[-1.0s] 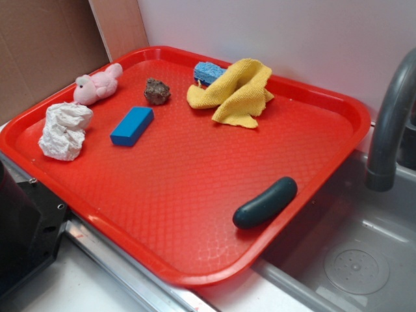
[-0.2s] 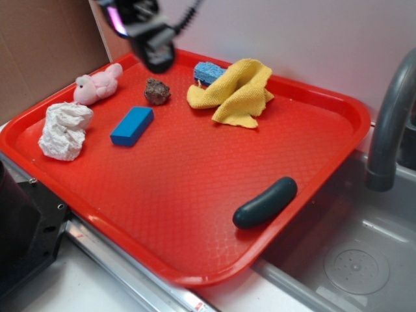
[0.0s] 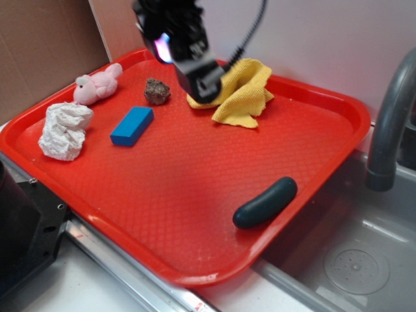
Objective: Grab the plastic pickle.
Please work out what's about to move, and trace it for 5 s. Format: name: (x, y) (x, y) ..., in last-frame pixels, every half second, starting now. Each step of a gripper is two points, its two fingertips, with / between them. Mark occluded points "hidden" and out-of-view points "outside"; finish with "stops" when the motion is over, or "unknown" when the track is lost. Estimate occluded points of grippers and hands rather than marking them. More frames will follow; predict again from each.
dark green plastic pickle: (266, 203) (266, 203) (266, 203) (258, 204) (244, 205) (245, 207) (244, 208) (243, 206) (248, 209) (255, 206) (263, 203)
robot's right gripper: (175, 70)/(203, 97) (209, 137)/(236, 164) (235, 168)/(266, 199) (255, 171)/(285, 206) (223, 215)/(247, 253) (157, 253)/(170, 289) (154, 259)/(168, 300) (152, 252)/(165, 297) (135, 219)/(144, 274) (159, 204)/(183, 248) (192, 194)/(215, 234)

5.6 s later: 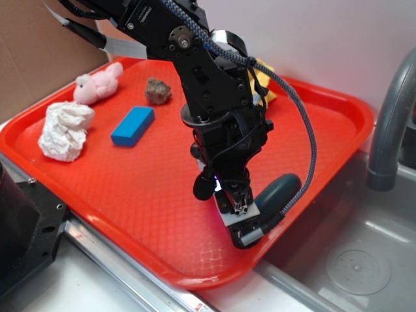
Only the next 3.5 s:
dark green plastic pickle: (272, 200) (273, 201) (273, 201) (287, 182) (271, 175) (178, 155) (78, 102) (29, 28)
robot's right gripper: (232, 204)/(252, 248) (219, 178)/(244, 211) (240, 181)/(266, 213) (266, 194)/(295, 226) (259, 191)/(275, 214) (185, 184)/(197, 204) (38, 128)/(52, 144) (17, 58)/(33, 69)

